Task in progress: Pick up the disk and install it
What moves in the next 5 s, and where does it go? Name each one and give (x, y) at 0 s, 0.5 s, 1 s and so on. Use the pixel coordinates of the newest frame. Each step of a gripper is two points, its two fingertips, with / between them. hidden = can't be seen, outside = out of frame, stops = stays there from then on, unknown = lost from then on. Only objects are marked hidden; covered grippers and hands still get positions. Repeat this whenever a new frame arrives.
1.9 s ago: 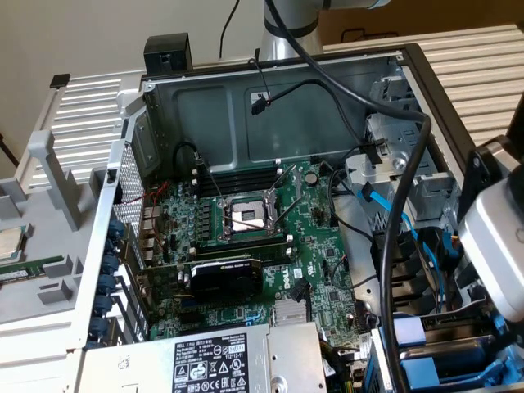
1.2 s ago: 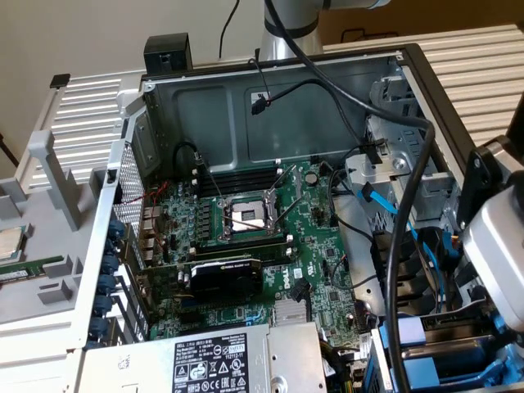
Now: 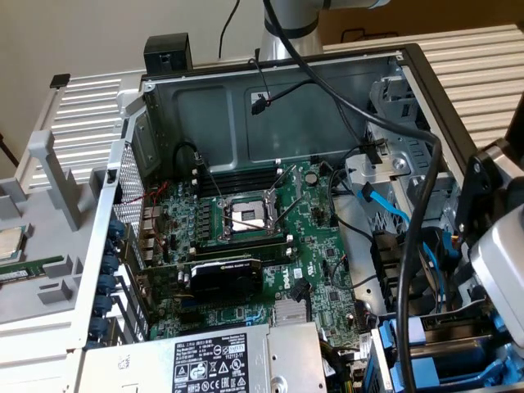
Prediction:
black robot gripper: (448, 281)/(459, 310) (451, 283)/(462, 312) (451, 286)/(462, 314) (449, 288)/(460, 316) (450, 289)/(460, 317) (451, 291)/(461, 318) (452, 292)/(461, 319) (454, 292)/(463, 319) (456, 291)/(465, 319) (459, 290)/(467, 318) (461, 289)/(469, 318)

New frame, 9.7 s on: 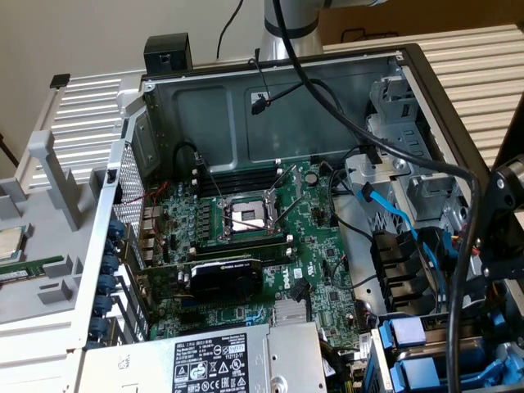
black robot gripper: (461, 288)/(469, 317) (460, 288)/(468, 317) (459, 287)/(467, 316) (459, 286)/(467, 315) (459, 284)/(467, 314) stops

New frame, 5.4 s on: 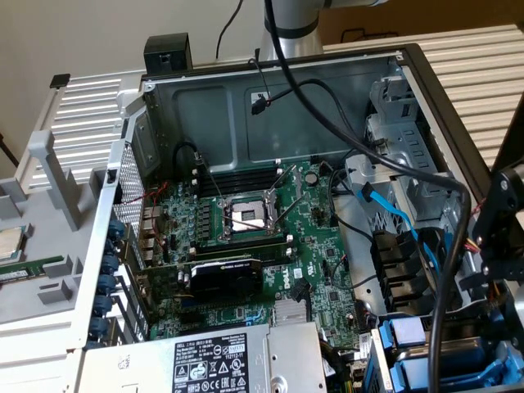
black robot gripper: (459, 284)/(467, 314) (459, 287)/(466, 315) (460, 290)/(467, 318) (461, 293)/(468, 321) stops

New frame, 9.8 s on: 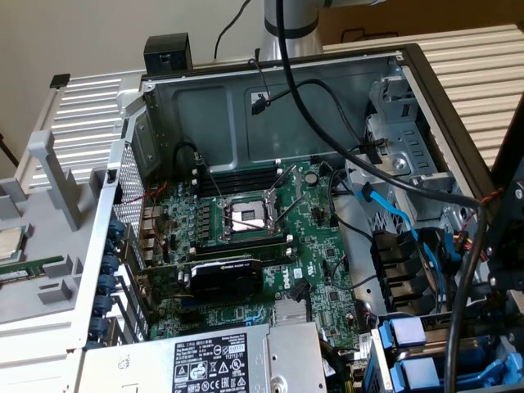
black robot gripper: (466, 291)/(470, 320) (465, 290)/(469, 319) (465, 290)/(469, 318) (463, 291)/(468, 318) (463, 292)/(466, 318) (462, 293)/(465, 318) (462, 294)/(464, 318) (462, 296)/(463, 317) (462, 297)/(461, 317) (460, 296)/(459, 316) (457, 295)/(456, 315)

